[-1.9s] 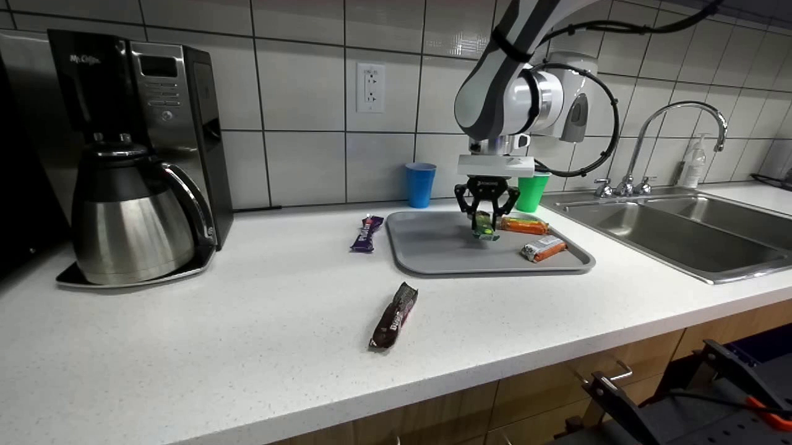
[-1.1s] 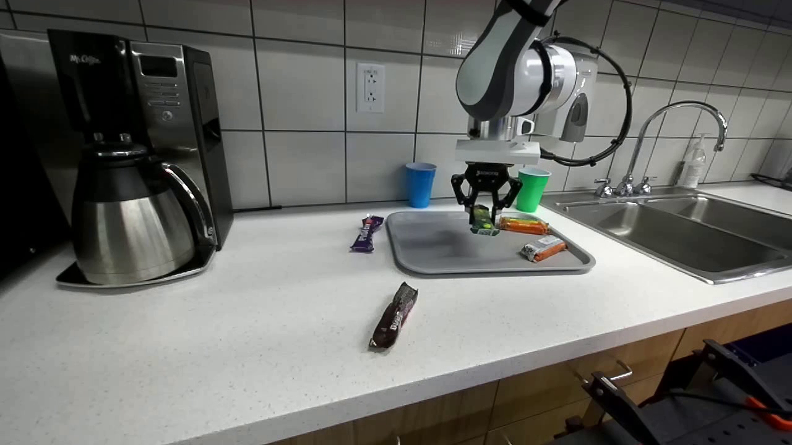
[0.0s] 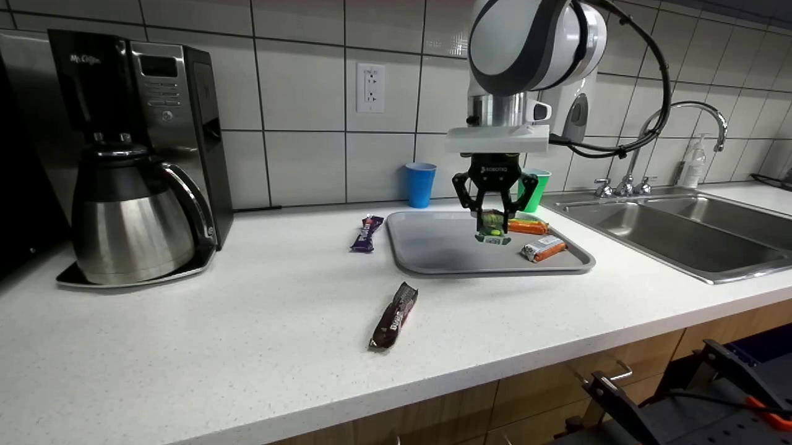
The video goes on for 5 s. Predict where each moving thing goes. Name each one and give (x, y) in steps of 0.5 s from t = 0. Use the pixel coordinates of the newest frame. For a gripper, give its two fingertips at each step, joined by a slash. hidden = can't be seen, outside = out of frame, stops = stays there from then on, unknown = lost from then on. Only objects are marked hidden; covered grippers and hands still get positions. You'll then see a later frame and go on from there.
green snack bar: (493, 227) (496, 242) (499, 256) (503, 273) (506, 289) (505, 302) stops
gripper: (503, 231)/(481, 230) (505, 244)/(481, 243) (512, 260)/(487, 259) (521, 277)/(495, 275) (521, 293)/(496, 290) (521, 306)/(495, 302) (531, 308)/(485, 301) (533, 289)/(478, 279) (544, 267)/(491, 255) (565, 253)/(513, 242) (584, 241)/(534, 230)

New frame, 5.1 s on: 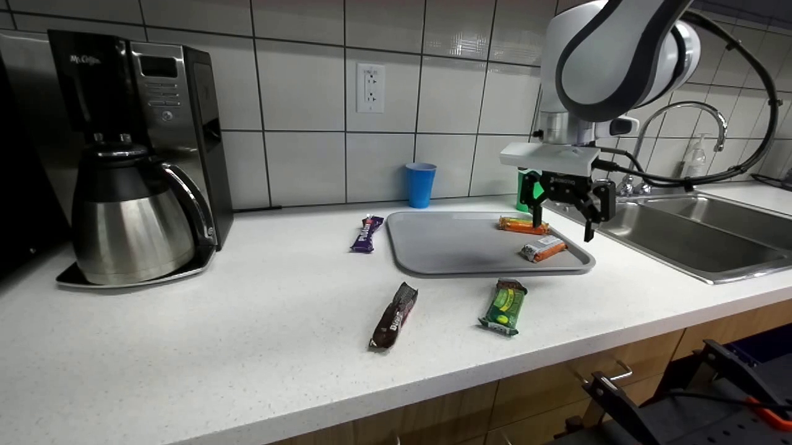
white and orange snack bar: (543, 248) (543, 248) (543, 248) (543, 248) (543, 248) (543, 248) (541, 246) (539, 240) (539, 232) (546, 231) (551, 239)
gripper: (587, 239)/(538, 227) (588, 238)/(542, 227) (583, 241)/(541, 231) (576, 245)/(537, 235) (570, 249)/(533, 239) (559, 252)/(541, 246) (555, 250)/(539, 244) (550, 242)/(534, 236) (552, 235)/(535, 229) (560, 235)/(542, 229) (567, 241)/(547, 236)

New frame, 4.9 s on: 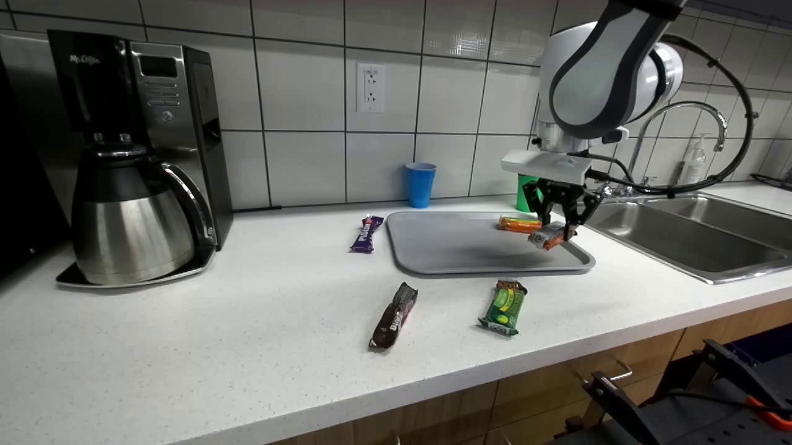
white and orange snack bar: (551, 235) (553, 250) (560, 263) (570, 274) (578, 287) (577, 297) stops
gripper: (567, 238)/(546, 233) (570, 253)/(548, 248) (576, 266)/(553, 260) (585, 276)/(562, 271) (596, 288)/(571, 282) (601, 293)/(574, 287) (613, 288)/(559, 276) (601, 269)/(550, 256) (588, 248)/(541, 236) (576, 230)/(533, 218) (568, 225)/(529, 212)

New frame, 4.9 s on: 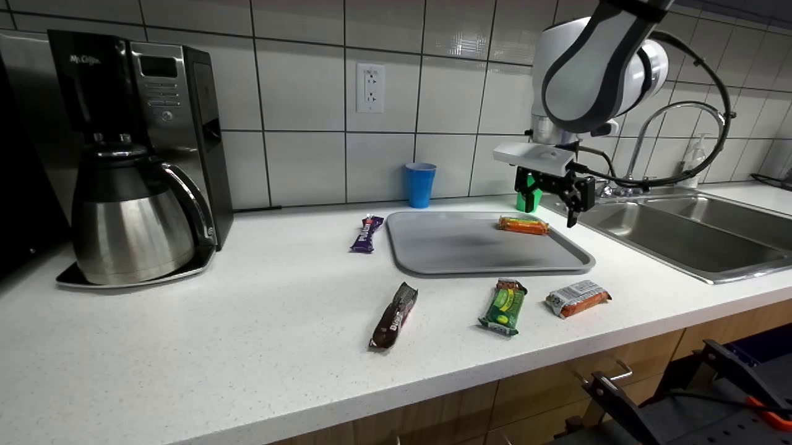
gripper: (570, 225)/(530, 212) (560, 225)/(525, 211) (554, 225)/(524, 209) (552, 222)/(527, 206) (549, 223)/(527, 207) (546, 228)/(525, 213) (548, 232)/(526, 218) (547, 238)/(527, 226) (542, 237)/(532, 231) (539, 236)/(529, 229) (540, 225)/(530, 219)

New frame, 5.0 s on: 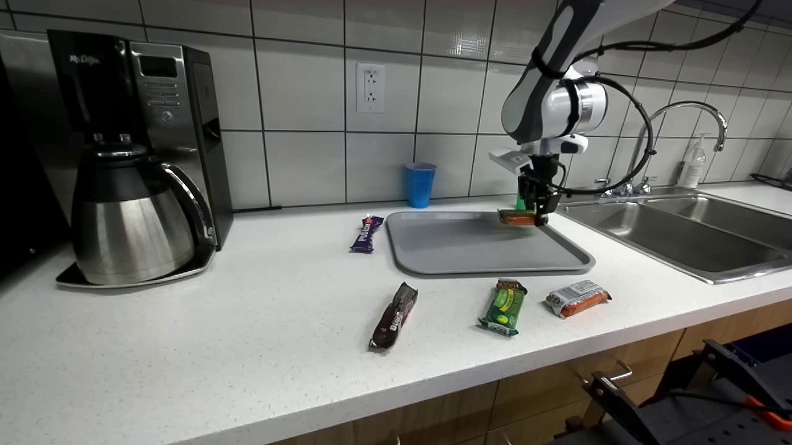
orange and yellow snack bar: (522, 218) (549, 215) (578, 213) (612, 222) (635, 233) (651, 245) (661, 257) (665, 267) (668, 272) stops
gripper: (540, 225)/(530, 219) (563, 219)/(552, 212) (600, 220)/(587, 214) (636, 228)/(621, 222) (663, 240)/(646, 234) (678, 251)/(661, 245) (692, 266)/(674, 259) (694, 275)/(674, 267) (704, 273)/(665, 257) (692, 261)/(653, 245) (669, 244)/(627, 230)

